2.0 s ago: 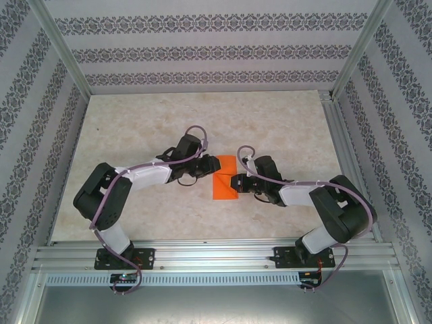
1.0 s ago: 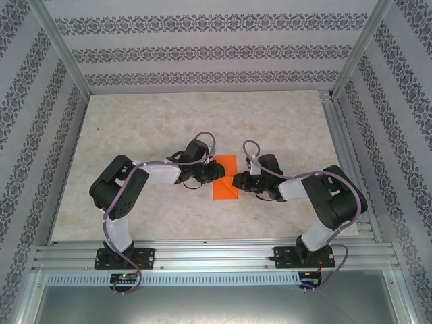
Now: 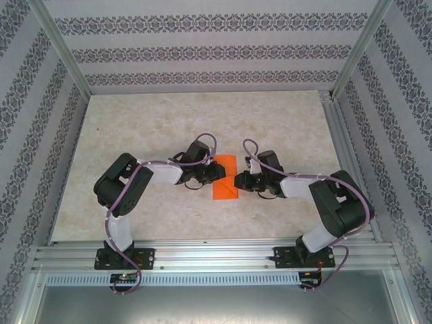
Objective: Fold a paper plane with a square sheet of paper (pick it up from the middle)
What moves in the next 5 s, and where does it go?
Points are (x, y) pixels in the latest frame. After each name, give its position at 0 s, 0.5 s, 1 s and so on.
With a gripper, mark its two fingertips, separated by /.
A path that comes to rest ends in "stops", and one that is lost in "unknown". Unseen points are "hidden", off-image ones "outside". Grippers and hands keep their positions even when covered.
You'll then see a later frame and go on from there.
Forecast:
robot's right gripper: (233, 183)/(233, 183) (232, 182)/(232, 182) (231, 181)/(232, 181) (231, 182)/(232, 182) (231, 182)/(232, 182) (235, 174)/(238, 174) (232, 181)/(237, 182) (233, 182)/(233, 182) stops

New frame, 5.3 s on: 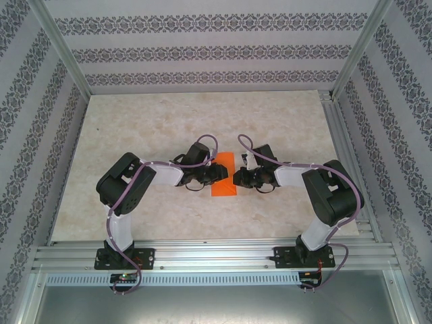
robot's right gripper: (232, 182)/(233, 182) (232, 176)/(233, 176) (227, 185)/(229, 186) (230, 190)/(232, 190) (233, 188)/(234, 188) (230, 188)/(232, 189) (234, 191)/(235, 191) (237, 189)/(238, 189) (233, 191)/(234, 192) (235, 192)/(237, 193) (233, 184)/(235, 185)

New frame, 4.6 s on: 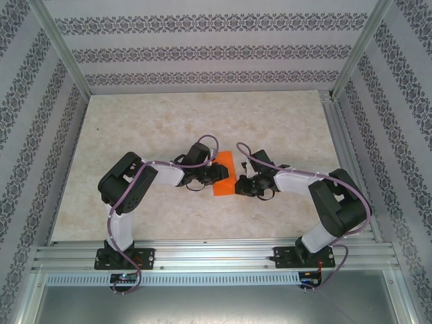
robot's left gripper: (225, 178)/(229, 176) (225, 178)/(229, 176) (225, 178)/(229, 176) (225, 178)/(229, 176) (225, 177)/(231, 175) (225, 175)/(228, 174) (226, 180)/(228, 179) (225, 179)/(227, 178) (222, 177)/(225, 175) (214, 172)/(218, 170) (214, 166)/(218, 164)
robot's right gripper: (236, 192)/(237, 192) (233, 184)/(234, 185) (231, 183)/(232, 184) (232, 185)/(233, 185) stops

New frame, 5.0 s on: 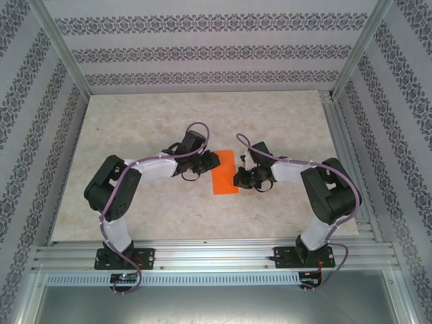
robot's left gripper: (214, 166)/(218, 164) (223, 175)/(225, 174) (222, 176)/(225, 174) (222, 176)/(225, 174) (222, 175)/(225, 174) (222, 176)/(225, 174) (222, 176)/(225, 174) (222, 175)/(227, 173) (218, 170)/(225, 166) (219, 177)/(223, 175) (218, 178)/(222, 176)
robot's right gripper: (234, 185)/(234, 185) (234, 185)/(234, 185) (232, 184)/(232, 184) (227, 185)/(227, 185) (226, 183)/(226, 183) (230, 187)/(230, 187) (237, 195)/(237, 195) (239, 186)/(244, 187) (232, 180)/(239, 182) (231, 179)/(237, 181) (230, 176)/(233, 178)

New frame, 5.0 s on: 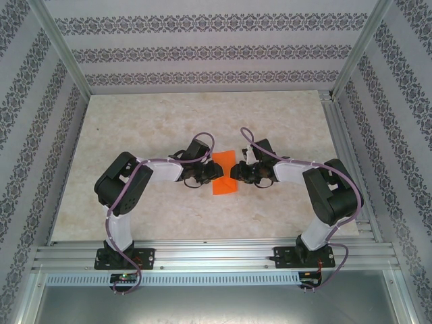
orange folded paper: (224, 172) (228, 169) (225, 174) (222, 178) (220, 181) stops
robot's left gripper: (218, 178)/(222, 176) (215, 173)/(223, 169) (177, 159)/(186, 150) (162, 160)/(170, 150) (190, 164)/(197, 159) (213, 176)/(217, 175) (210, 180)/(213, 179) (210, 179)/(213, 179) (212, 180)/(219, 178) (218, 181)/(228, 174) (222, 182)/(230, 175)
robot's right gripper: (230, 176)/(234, 178) (234, 175)/(234, 175) (245, 166)/(245, 166) (214, 190)/(219, 186) (233, 179)/(241, 178) (243, 186)/(249, 190) (238, 188)/(245, 192) (232, 183)/(239, 187) (229, 178)/(236, 182) stops

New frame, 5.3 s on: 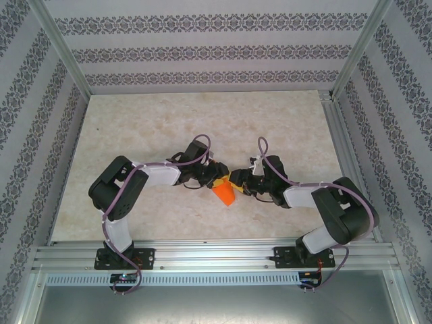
robot's left gripper: (223, 182)/(229, 176) (225, 182)/(229, 178) (224, 185)/(228, 181) (223, 186)/(228, 181) (223, 186)/(227, 181) (224, 185)/(227, 182) (224, 185)/(228, 180) (223, 187)/(227, 183) (222, 189)/(226, 183) (222, 187)/(227, 182) (221, 190)/(224, 186)

